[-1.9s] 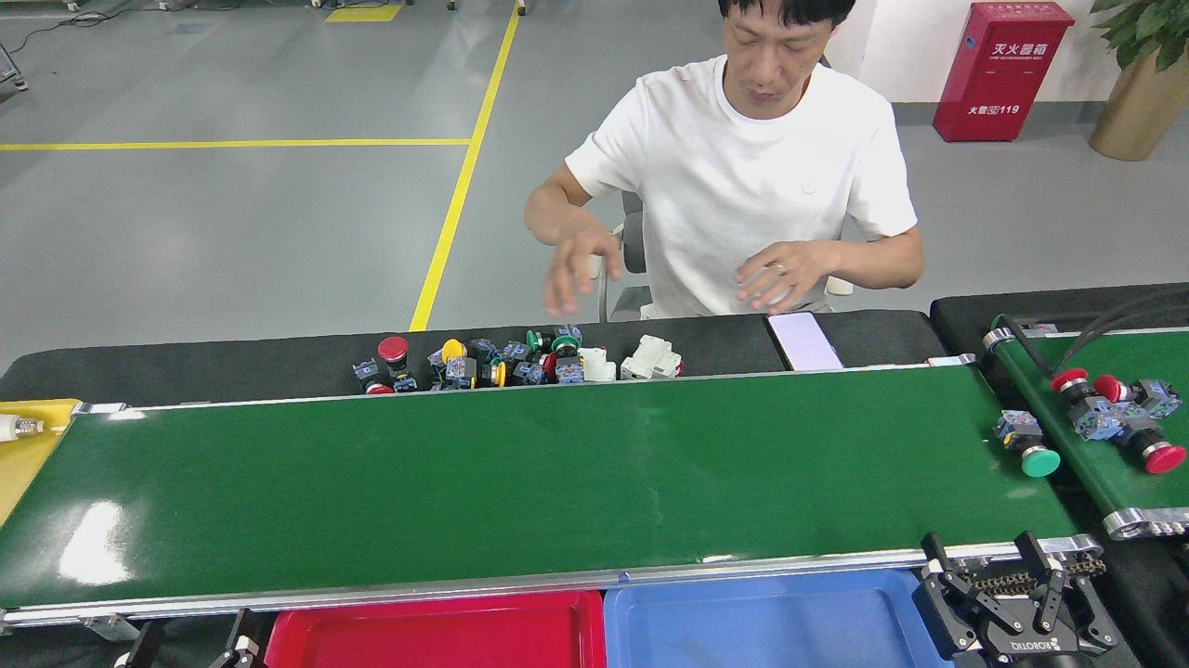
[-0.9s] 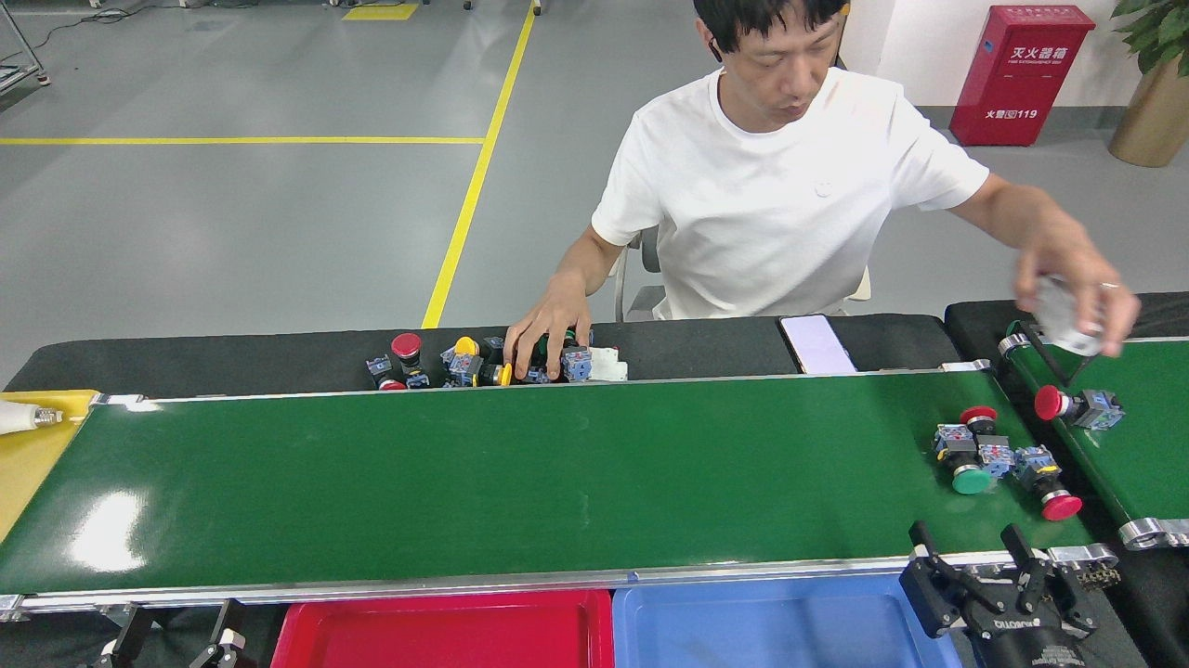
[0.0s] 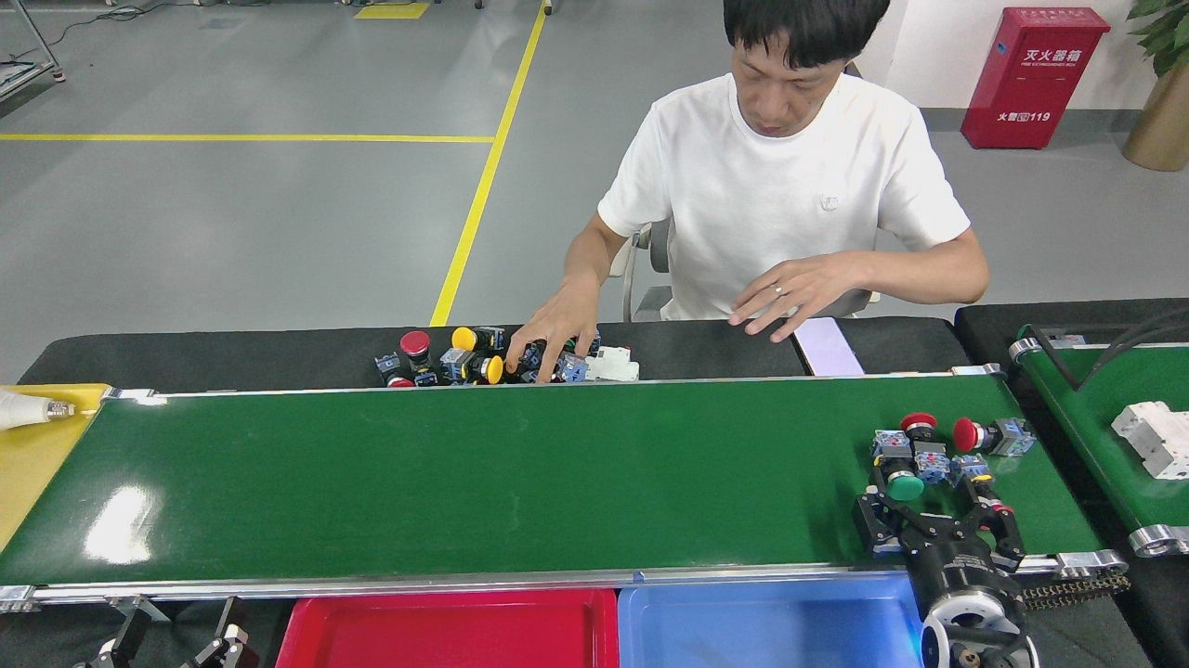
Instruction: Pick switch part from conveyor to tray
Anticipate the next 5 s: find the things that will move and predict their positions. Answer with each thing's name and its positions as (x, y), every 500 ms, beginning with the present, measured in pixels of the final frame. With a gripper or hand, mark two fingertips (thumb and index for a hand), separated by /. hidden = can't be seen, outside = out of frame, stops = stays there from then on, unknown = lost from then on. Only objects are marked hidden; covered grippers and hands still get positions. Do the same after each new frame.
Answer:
green push-button switch: (897, 464) (859, 457) (822, 444) (667, 507) hidden hidden hidden hidden hidden hidden hidden
red push-button switch: (925, 447) (887, 445) (850, 433) (693, 482) hidden hidden hidden hidden hidden hidden hidden
red push-button switch: (981, 488) (955, 477) (915, 479) (868, 479) (826, 482) (785, 482) (734, 482) (702, 485) (664, 486) (612, 487) (557, 490)
red push-button switch: (994, 436) (955, 438) (915, 438) (874, 440) (833, 442) (795, 443) (746, 442) (714, 444) (679, 445) (629, 446) (575, 448)
white circuit breaker: (1156, 440) (1126, 440) (1025, 458) (961, 466) (919, 468) (882, 469) (827, 468) (796, 470) (759, 471) (731, 492) (750, 597)
white circuit breaker: (611, 367) (618, 366) (865, 322) (1118, 382) (1119, 391) (1160, 374) (1165, 378) (1165, 408) (1154, 429) (1110, 437) (1034, 432)
green push-button switch: (546, 356) (557, 353) (561, 351) (573, 345) (654, 312) (1011, 477) (935, 459) (904, 462) (867, 465) (814, 465) (759, 462)
red push-button switch: (568, 367) (581, 364) (585, 362) (595, 352) (675, 297) (1054, 458) (1004, 464) (977, 467) (943, 469) (892, 468) (836, 464)
green push-button switch: (583, 345) (594, 340) (596, 336) (604, 330) (661, 295) (1062, 466) (1041, 477) (1016, 482) (983, 485) (931, 485) (873, 479)
green push-button switch: (529, 360) (544, 356) (552, 358) (568, 351) (667, 311) (1075, 444) (1048, 423) (1049, 447) (1025, 458) (972, 457) (916, 451)
red push-button switch: (394, 371) (396, 371) (396, 371) (394, 371) (396, 371) (398, 371) (387, 373) (394, 372) (398, 371) (408, 371) (446, 371)
red push-button switch: (418, 358) (420, 358) (420, 358) (418, 358) (420, 358) (422, 356) (411, 360) (419, 357) (423, 356) (430, 353) (468, 341)
red push-button switch: (450, 369) (451, 369) (451, 369) (450, 369) (451, 369) (453, 369) (442, 371) (450, 370) (454, 369) (460, 368) (491, 365)
yellow push-button switch: (472, 367) (474, 366) (474, 366) (472, 366) (474, 366) (476, 366) (465, 367) (472, 366) (477, 366) (483, 364) (508, 360)
yellow push-button switch: (479, 340) (483, 340) (483, 340) (481, 340) (483, 340) (485, 340) (474, 341) (482, 340) (486, 340) (491, 340) (511, 340)
human hand on the left: (582, 356)/(542, 382) (592, 346)/(557, 379) (594, 347)/(556, 380) (604, 336)/(564, 372) (674, 272)/(657, 321) (1080, 472)/(1049, 495) (1061, 440)/(1066, 477) (1049, 388)/(1056, 421) (749, 350)/(723, 370) (438, 335)/(405, 374) (478, 324)/(446, 356)
human hand on the right: (749, 301)/(730, 321) (634, 336)/(619, 358) (849, 293)/(869, 324) (1076, 365)/(1158, 385) (1078, 373)/(1163, 393) (1124, 360)/(1186, 363) (1133, 365)/(1187, 369) (1135, 396)/(1187, 388) (1041, 343)/(1056, 348) (710, 284)/(689, 292) (567, 316)/(544, 337)
robot's left gripper: (149, 615)/(239, 605) (157, 619)/(246, 608) (158, 619)/(247, 608) (171, 622)/(260, 613) (239, 611)/(323, 613) (208, 609)/(295, 605) (190, 617)/(279, 609) (192, 610)/(280, 603) (223, 593)/(309, 590) (348, 531)/(427, 549) (417, 498)/(489, 524)
robot's right gripper: (960, 482)/(879, 474) (920, 467)/(844, 461) (848, 445)/(824, 445) (642, 549)/(614, 565) (600, 614)/outside (831, 450)/(747, 454) (883, 534)/(796, 539) (870, 513)/(788, 513) (783, 468)/(712, 471) (732, 459)/(700, 463) (734, 564)/(703, 587)

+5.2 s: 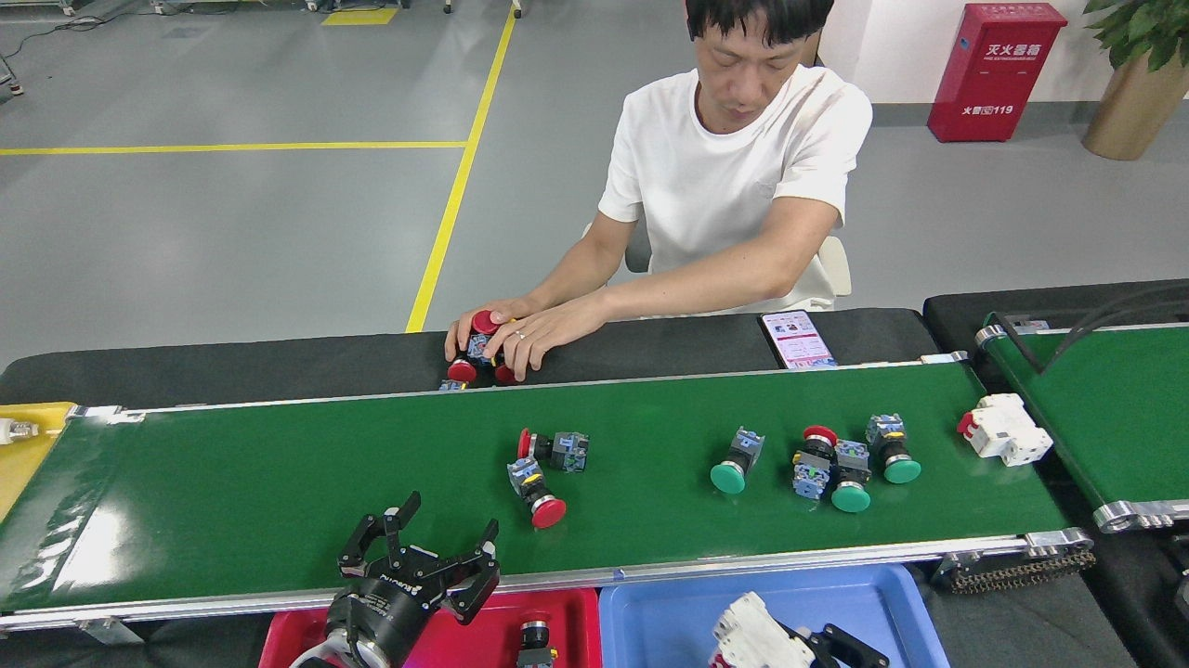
red push-button switch: (535, 492) (505, 486) (500, 468) (518, 449) (498, 445) (417, 529) (353, 654) (340, 664) hidden hidden hidden
red push-button switch: (554, 449) (509, 451) (495, 442) (490, 429) (463, 430) (434, 430) (403, 431) (357, 434) (288, 447) (213, 466) (196, 464)
white circuit breaker: (758, 638) (763, 666) (801, 663) (801, 662) hidden hidden hidden (825, 664) hidden (750, 655) (768, 651)
white circuit breaker: (1003, 430) (960, 431) (930, 438) (888, 440) (860, 443) (830, 448) (798, 453) (752, 453) (684, 448) (611, 452) (570, 456)
green push-button switch: (738, 460) (692, 462) (657, 464) (613, 466) (582, 468) (551, 468) (516, 470) (469, 473) (399, 483) (323, 502) (277, 511)
red push-button switch: (814, 462) (768, 464) (733, 467) (689, 469) (661, 468) (634, 459) (592, 462) (545, 465) (476, 472) (403, 486) (359, 493)
green push-button switch: (851, 477) (805, 477) (768, 480) (725, 482) (694, 484) (668, 480) (634, 511) (550, 642) hidden hidden hidden
green push-button switch: (894, 449) (848, 449) (815, 453) (773, 455) (742, 457) (711, 458) (680, 459) (635, 462) (567, 466) (494, 475) (452, 480)
red push-button switch: (461, 371) (593, 361) (677, 320) (967, 386) (953, 450) (907, 468) (876, 475) (829, 474) (758, 467) (684, 466) (642, 469)
red push-button switch: (483, 336) (595, 333) (681, 285) (950, 352) (971, 417) (919, 426) (893, 422) (846, 422) (775, 415) (701, 413) (659, 416)
red push-button switch: (503, 364) (613, 355) (685, 311) (976, 375) (976, 441) (955, 445) (925, 449) (878, 447) (808, 439) (734, 435) (693, 437)
yellow push-button switch: (518, 358) (623, 346) (704, 306) (985, 360) (1011, 439) (1006, 495) (971, 500) (923, 499) (849, 488) (775, 479) (731, 481)
yellow push-button switch: (518, 340) (624, 325) (704, 283) (978, 339) (1018, 401) (1040, 429) (1030, 484) (981, 482) (906, 470) (831, 461) (789, 460)
green push-button switch: (451, 388) (448, 388) (457, 386) (455, 386) (464, 384) (473, 382) (479, 380) (474, 381) (444, 388) (409, 398) (399, 401)
human hand on the left: (494, 319)/(463, 349) (604, 314)/(571, 347) (687, 265)/(668, 295) (946, 326)/(970, 371) (964, 386)/(968, 435) (932, 378)/(944, 420) (853, 343)/(867, 367) (778, 323)/(787, 342) (755, 322)/(763, 344) (723, 317)/(735, 338) (719, 315)/(735, 336)
human hand on the right: (511, 328)/(487, 354) (628, 309)/(615, 344) (709, 272)/(691, 309) (961, 330)/(996, 393) (993, 400)/(1042, 442) (1022, 430)/(1069, 466) (963, 411)/(997, 425) (750, 269)/(732, 276) outside outside outside
robot's left gripper: (426, 500)/(496, 528) (458, 471)/(527, 499) (463, 450)/(527, 476) (498, 458)/(503, 460) (502, 455)/(503, 455) (378, 552)/(381, 553) (288, 661)/outside (211, 574)/(296, 570) (227, 480)/(306, 476) (165, 457)/(244, 449) (207, 459)/(216, 459)
robot's right gripper: (764, 631)/(738, 663) (842, 607)/(788, 665) (897, 471)/(818, 481) (901, 507)/(815, 511) (726, 486)/(652, 503) (669, 487)/(663, 489) (645, 494)/(641, 496) (585, 600)/outside (686, 406)/(613, 428) (822, 464)/(742, 471) (709, 482)/(632, 498)

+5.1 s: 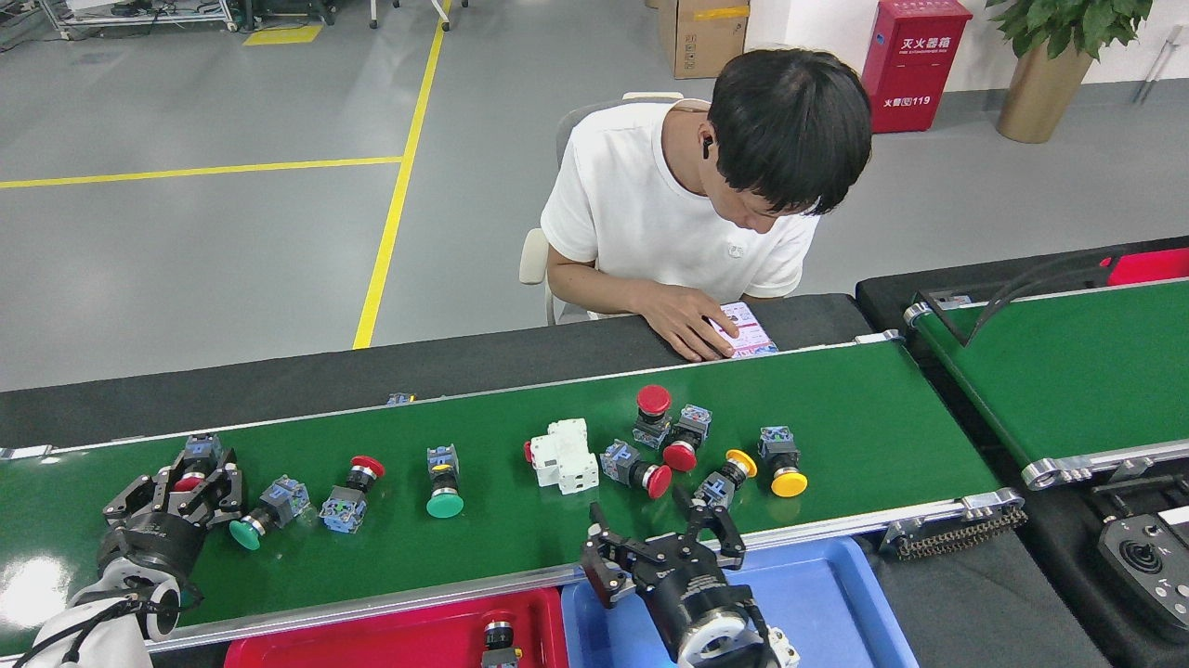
red push-button switch: (197, 462) (285, 503) (397, 646) (399, 661) (397, 661) (387, 663) (381, 664) (385, 664) hidden hidden hidden
white circuit breaker: (773, 649) (791, 659) hidden (812, 664) (804, 663) (789, 660) (783, 658) (793, 661) stops
white circuit breaker: (563, 456) (560, 457) (539, 459) (503, 461) (455, 466) (400, 473) (348, 479) (314, 478) (286, 478) (248, 479) (198, 486)
green push-button switch: (269, 512) (274, 492) (252, 485) (213, 487) (162, 493) (100, 505) (45, 512) (17, 504) (7, 494) hidden hidden
red push-button switch: (351, 494) (349, 482) (329, 477) (293, 478) (242, 483) (185, 492) (209, 525) (325, 582) (398, 633) (378, 636) (364, 637)
green push-button switch: (444, 481) (441, 474) (419, 472) (382, 474) (332, 479) (274, 488) (285, 528) (374, 590) (428, 633) stops
red push-button switch: (635, 469) (635, 474) (622, 480) (582, 538) (532, 645) (524, 658) stops
red push-button switch: (652, 417) (652, 420) (633, 424) (598, 426) (550, 429) (494, 434) (442, 439) (410, 441) (381, 441) (343, 443) (294, 449)
red push-button switch: (686, 438) (687, 442) (667, 441) (632, 444) (585, 446) (531, 450) (481, 454) (449, 456) (421, 456) (385, 459) (337, 465)
yellow push-button switch: (723, 482) (723, 484) (705, 480) (668, 483) (618, 485) (562, 489) (509, 493) (475, 495) (443, 496) (403, 499) (354, 504)
yellow push-button switch: (782, 460) (783, 476) (762, 485) (725, 489) (675, 490) (619, 491) (567, 495) (532, 500) (501, 502) (462, 504) (413, 510)
green push-button switch: (399, 401) (441, 389) (462, 384) (464, 383) (458, 385) (442, 389) (433, 391) (442, 389) (454, 386) (456, 386) (447, 387)
human hand on the left: (721, 315)/(738, 336) (770, 320)/(790, 346) (781, 323)/(796, 347) (783, 324)/(798, 348) (776, 322)/(791, 345) (759, 322)/(773, 346) (752, 323)/(767, 351) (769, 323)/(786, 355) (779, 324)/(793, 357) (775, 323)/(785, 354) (762, 322)/(775, 349)
robot's left gripper: (210, 455)/(216, 455) (285, 483)/(290, 484) (370, 633)/outside (211, 633)/(296, 635) (184, 534)/(267, 527) (124, 505)/(205, 492) (185, 489)/(189, 489) (363, 582)/(367, 584) (390, 618)/(452, 649) (228, 604)/(316, 609) (141, 537)/(229, 525)
robot's right gripper: (670, 492)/(595, 511) (676, 476)/(618, 486) (627, 472)/(618, 474) (582, 560)/(549, 586) (600, 527)/(538, 576) (875, 448)/(796, 449) (922, 481)/(839, 477) (935, 480)/(851, 475) stops

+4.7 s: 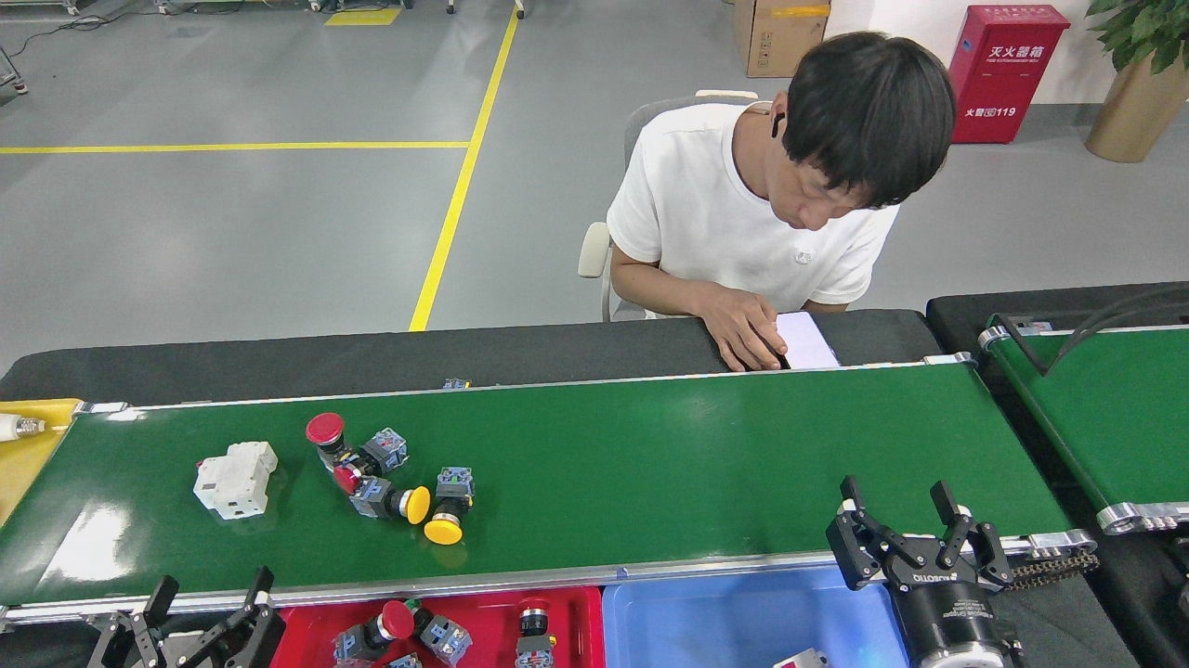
white circuit breaker: (236, 479) (179, 490) (134, 491) (171, 494) (341, 576) (500, 621) (656, 618) (660, 624) (666, 628) stops
red push-button switch: (372, 635) (360, 638) (352, 641) (353, 644) (360, 651) (377, 653) (381, 655) stops
green push-button switch: (435, 631) (427, 636) (419, 637) (424, 640) (458, 644) (487, 647) (496, 646) stops
red push-button switch: (331, 443) (275, 451) (222, 460) (229, 477) (391, 527) (436, 524) (370, 531) (322, 536) (284, 536) (250, 536) (201, 528)
red push-button switch: (373, 460) (318, 468) (268, 475) (258, 489) (340, 519) (301, 514) (251, 522) (203, 526) (167, 525) (136, 524) (86, 527)
yellow push-button switch: (390, 499) (335, 507) (282, 516) (277, 521) (379, 521) (325, 537) (275, 544) (226, 549) (189, 548) (155, 545) (108, 539)
yellow push-button switch: (450, 505) (394, 512) (342, 519) (326, 540) (389, 606) (413, 616) (414, 622) (413, 622) (418, 619) stops
green push-button switch: (457, 386) (442, 388) (432, 392) (437, 389) (469, 378) (496, 375) (495, 373) (502, 373) (511, 373) stops
human hand on the left: (775, 323)/(786, 353) (756, 321)/(769, 347) (724, 316)/(732, 340) (634, 324)/(619, 344) (499, 383)/(436, 387) (526, 369)/(463, 384) (521, 372)/(470, 386) (526, 377)/(476, 386) (535, 380)/(484, 385) stops
robot's left gripper: (180, 583)/(269, 577) (115, 526)/(202, 511) (99, 489)/(139, 480) (165, 487)/(173, 487) (361, 569)/(370, 572) (497, 609)/(506, 615) (662, 598)/(676, 617) (636, 574)/(693, 652) (374, 530)/(452, 557) (171, 575)/(262, 576) (134, 546)/(221, 540)

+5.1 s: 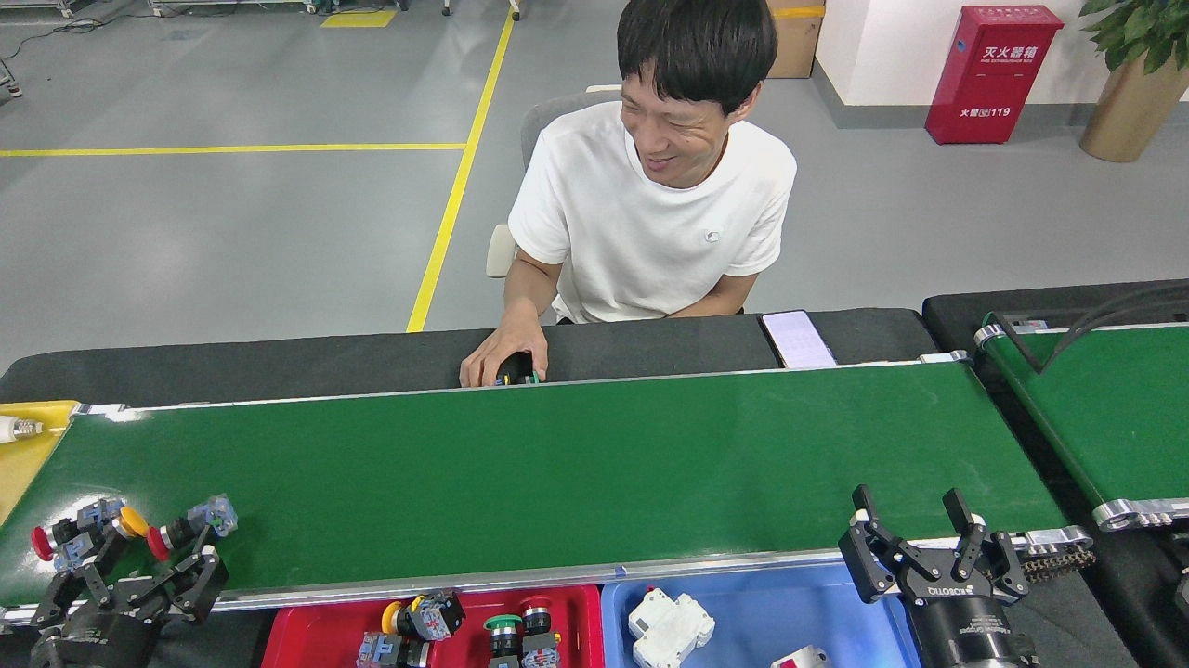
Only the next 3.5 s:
red push-button switch: (193, 527) (177, 511) (213, 495) (404, 603) (451, 637) (451, 655) stops
red push-button switch: (78, 527) (34, 532) (5, 520) hidden hidden hidden hidden hidden
yellow push-button switch: (100, 538) (81, 522) (38, 526) (7, 519) hidden hidden hidden hidden
green push-button switch: (517, 371) (515, 371) (519, 374) (514, 366) (509, 379) (507, 386) stops
human hand on the left: (541, 379)/(487, 384) (539, 379)/(485, 384) (501, 366)/(497, 384) (489, 362)/(497, 383) (476, 371)/(470, 385) (9, 427)/(0, 440) outside (526, 304)/(552, 323)
robot's left gripper: (125, 543)/(212, 536) (172, 501)/(209, 498) (228, 479)/(233, 479) (426, 595)/(433, 600) (416, 633)/outside (258, 597)/(340, 618) (161, 614)/(253, 613) (205, 602)/(295, 597)
robot's right gripper: (950, 497)/(865, 493) (952, 495)/(867, 491) (951, 495)/(867, 491) (951, 493)/(866, 489) (950, 499)/(865, 495) (948, 511)/(864, 512) (948, 519)/(865, 527) (996, 526)/(910, 528)

